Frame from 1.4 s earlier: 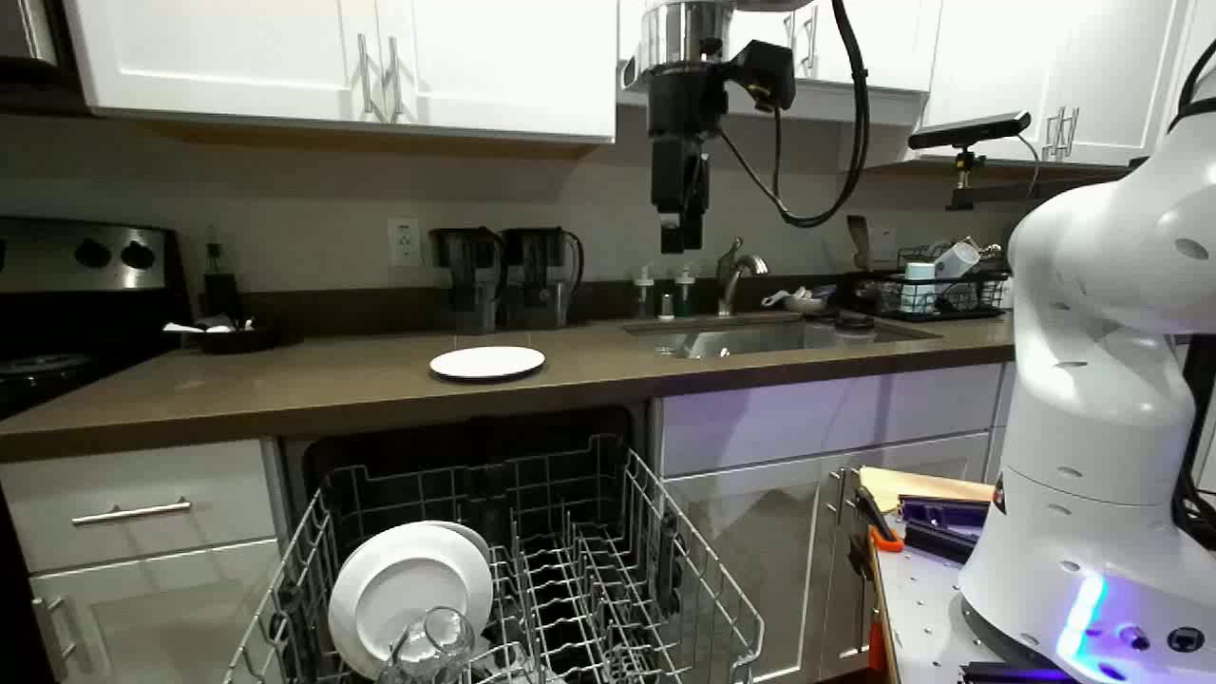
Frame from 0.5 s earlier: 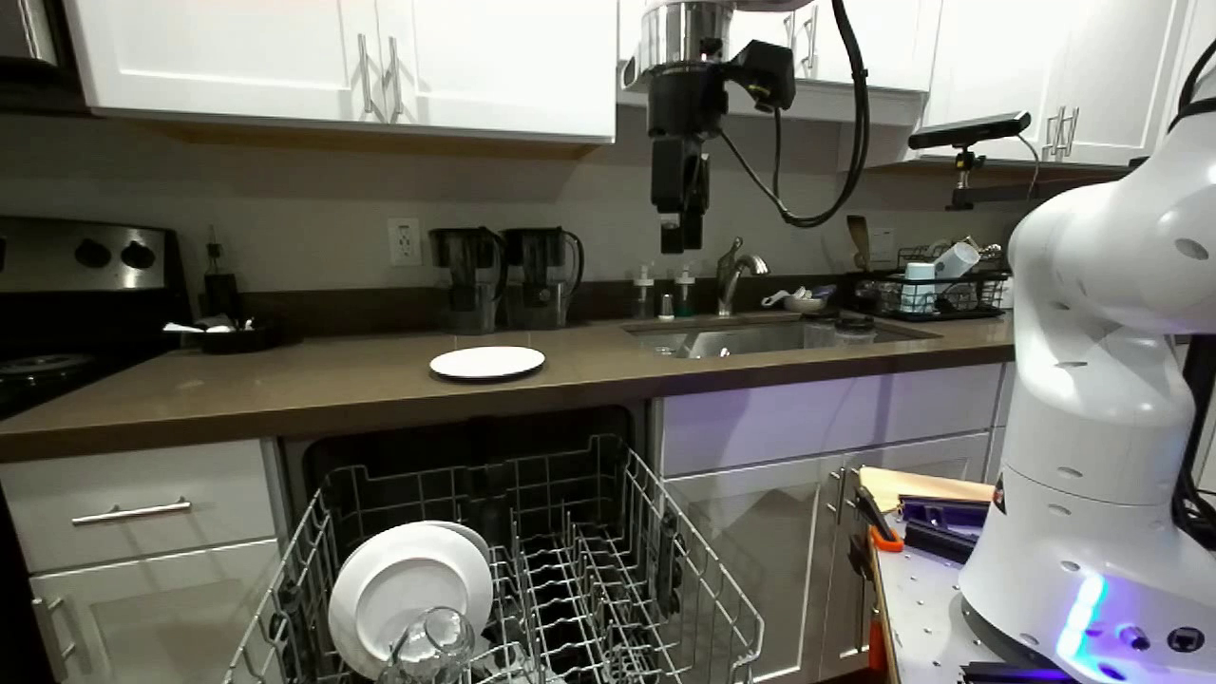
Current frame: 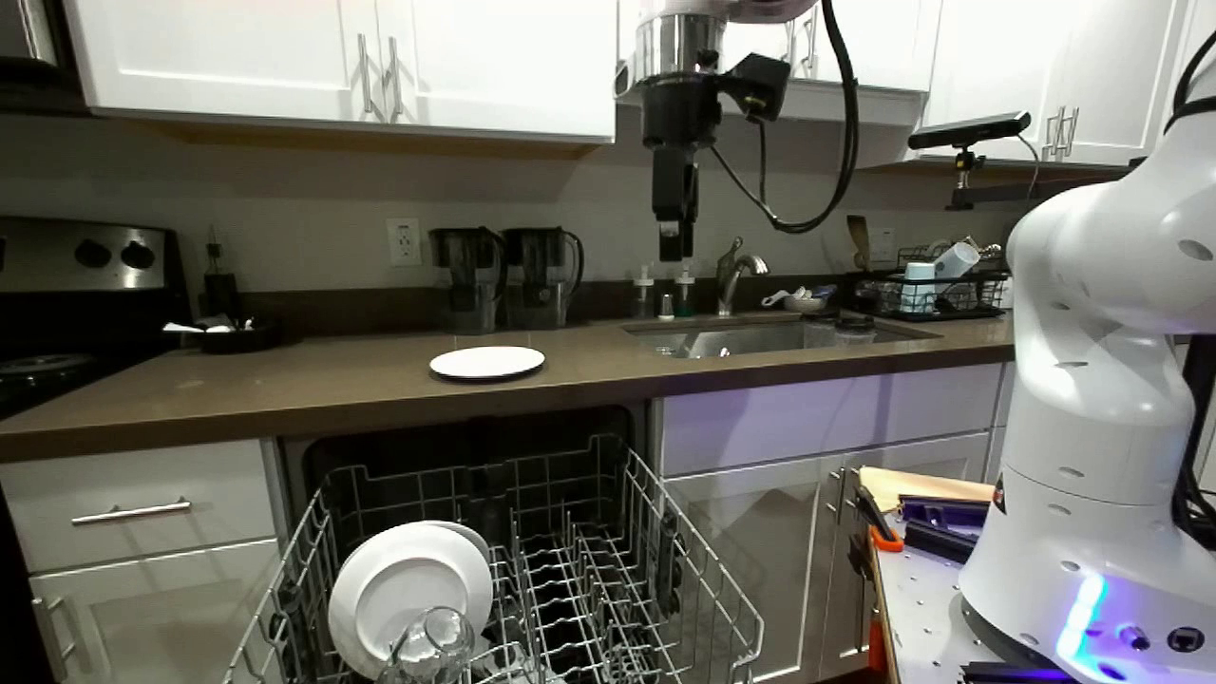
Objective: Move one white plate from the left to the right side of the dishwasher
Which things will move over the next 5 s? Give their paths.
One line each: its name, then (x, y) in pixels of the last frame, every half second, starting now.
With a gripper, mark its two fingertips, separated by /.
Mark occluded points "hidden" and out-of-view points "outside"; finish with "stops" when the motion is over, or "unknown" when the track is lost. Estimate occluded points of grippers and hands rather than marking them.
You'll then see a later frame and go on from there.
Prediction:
gripper: (684, 258)/(671, 263) (618, 323)/(622, 330) (529, 378)/(526, 391) (478, 414)/(470, 427) (487, 431)/(478, 445) (513, 488)/(506, 505) (495, 529)/(487, 555) (490, 543)/(489, 576) (488, 539)/(488, 575) (467, 537)/(463, 574) (445, 538)/(434, 573)

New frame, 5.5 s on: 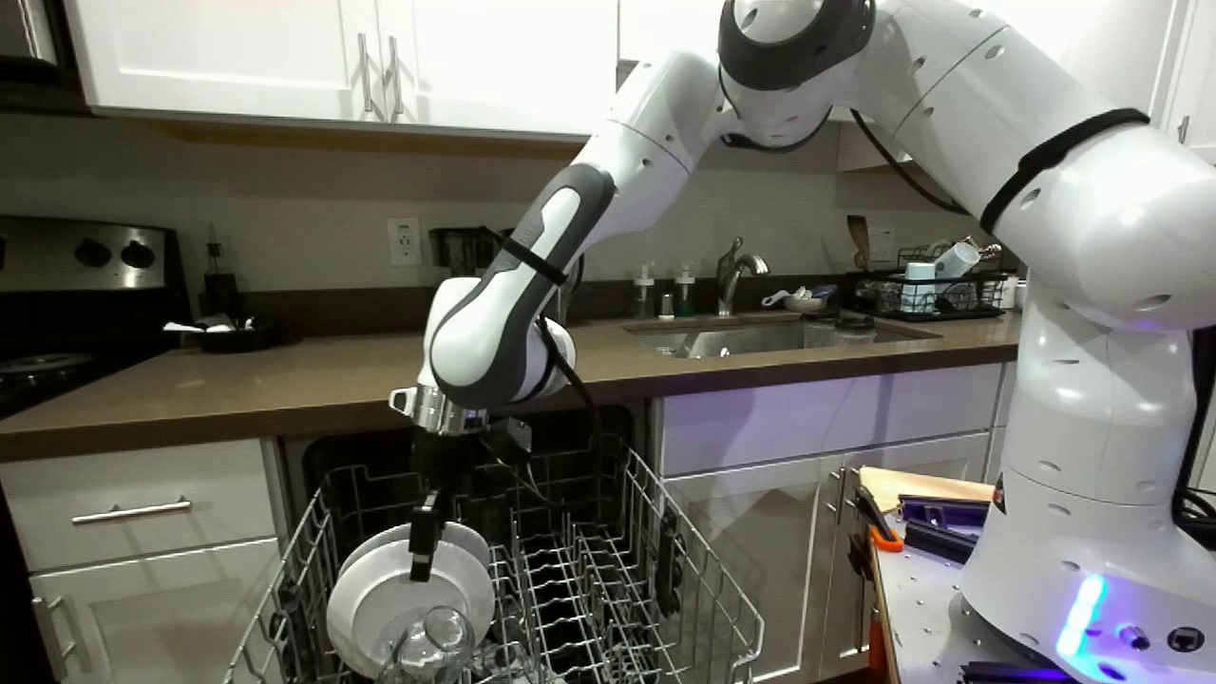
gripper: (428, 560)/(419, 580) (414, 566)/(412, 569) (418, 546)/(417, 548) (427, 552)/(423, 559) (430, 547)/(423, 565) (425, 564)/(425, 591) (426, 582)/(429, 597) (429, 576)/(430, 578) (435, 564)/(436, 566) (431, 561)/(432, 572) (426, 552)/(430, 578)

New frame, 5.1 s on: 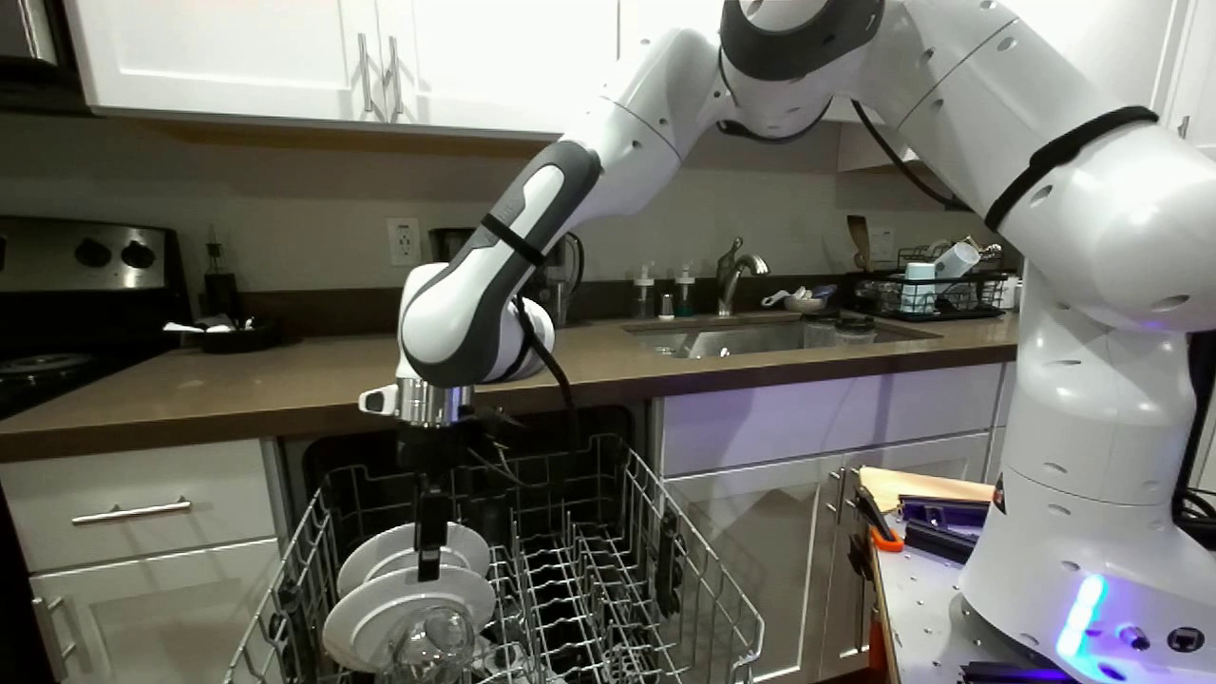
white plate: (408, 619) (408, 619) (412, 613) (415, 606) (418, 598) (451, 555) (494, 537) (537, 536) (564, 543) (564, 558) (560, 570)
gripper: (424, 551)/(428, 579) (411, 568)/(414, 594) (414, 590)/(415, 600) (414, 588)/(414, 593) (422, 567)/(423, 571) (452, 521)/(453, 524) (493, 500)/(494, 502) (532, 499)/(534, 500) (558, 505)/(559, 507) (562, 523)/(563, 526) (560, 537)/(560, 540)

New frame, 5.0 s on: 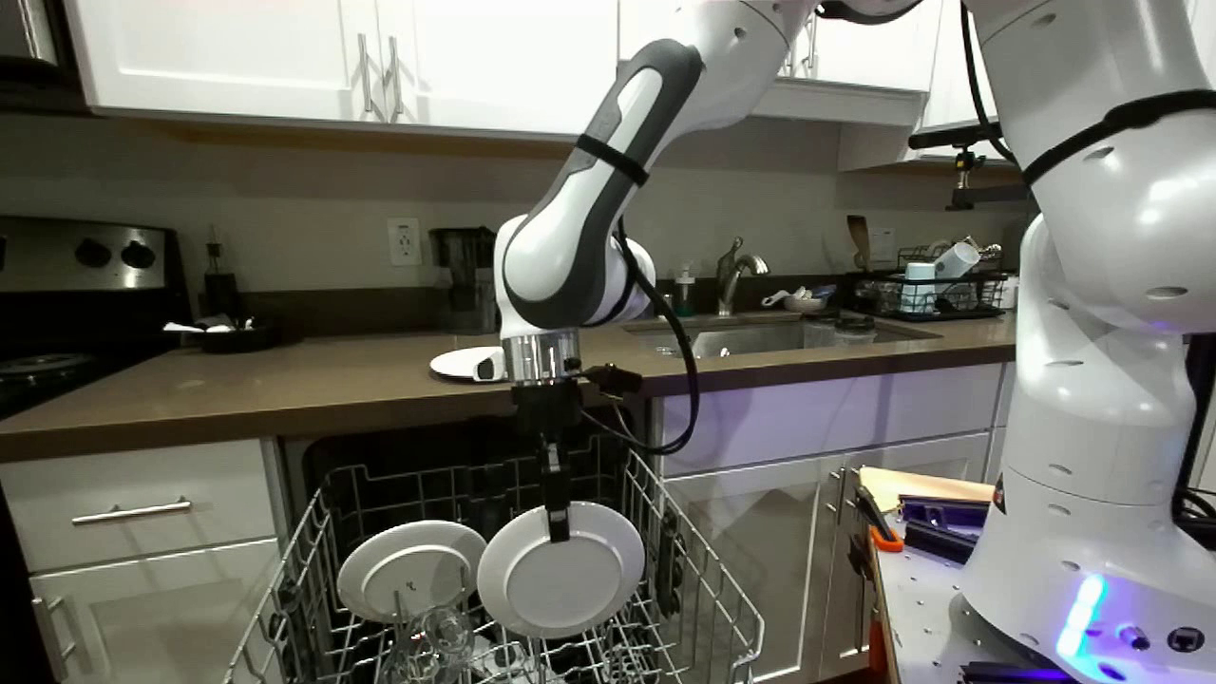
white plate: (560, 570) (559, 577) (561, 572) (569, 560) (576, 555) (584, 572) (585, 588) (583, 599) (582, 607) (580, 615) (584, 623)
gripper: (560, 537)/(560, 540) (558, 548)/(558, 551) (559, 544)/(559, 548) (569, 526)/(569, 529) (572, 519)/(573, 521) (583, 529)/(584, 531) (587, 551)/(589, 554) (584, 562)/(585, 565) (580, 570)/(581, 573) (576, 580)/(577, 583) (581, 585)/(582, 588)

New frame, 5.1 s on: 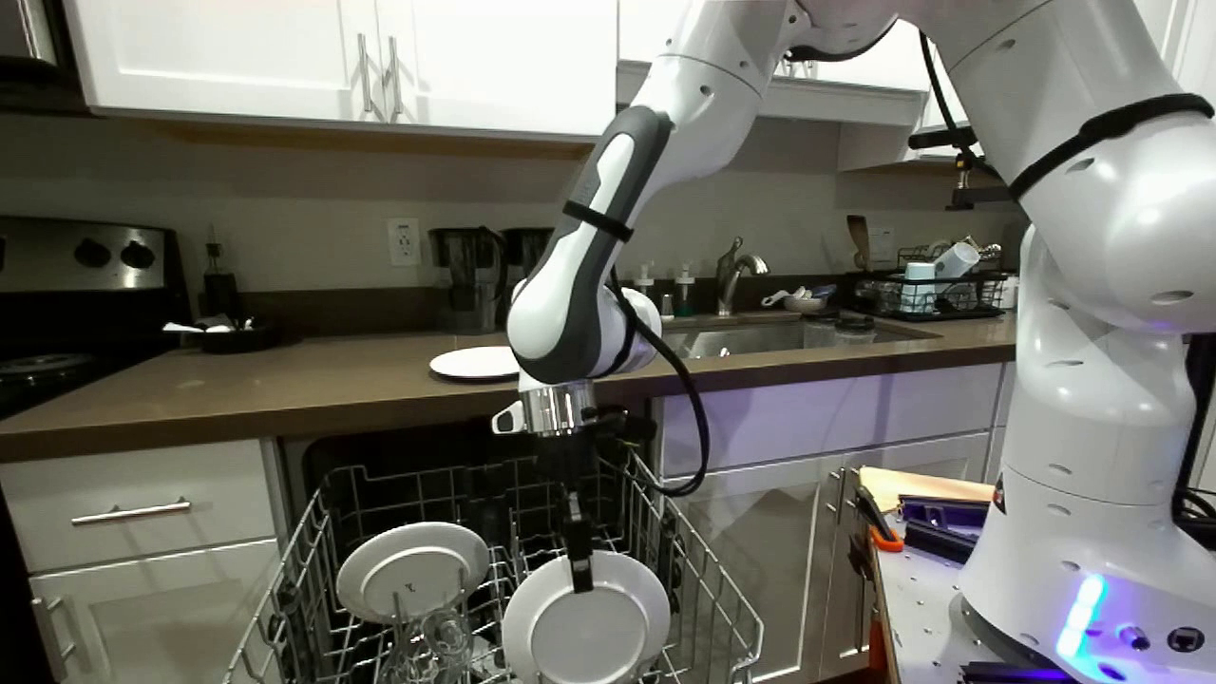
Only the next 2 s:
white plate: (585, 625) (592, 632) (593, 640) (581, 650) (581, 650)
gripper: (583, 587)/(584, 591) (588, 603)/(589, 606) (584, 604)/(586, 610) (572, 600)/(578, 620) (569, 578)/(572, 603)

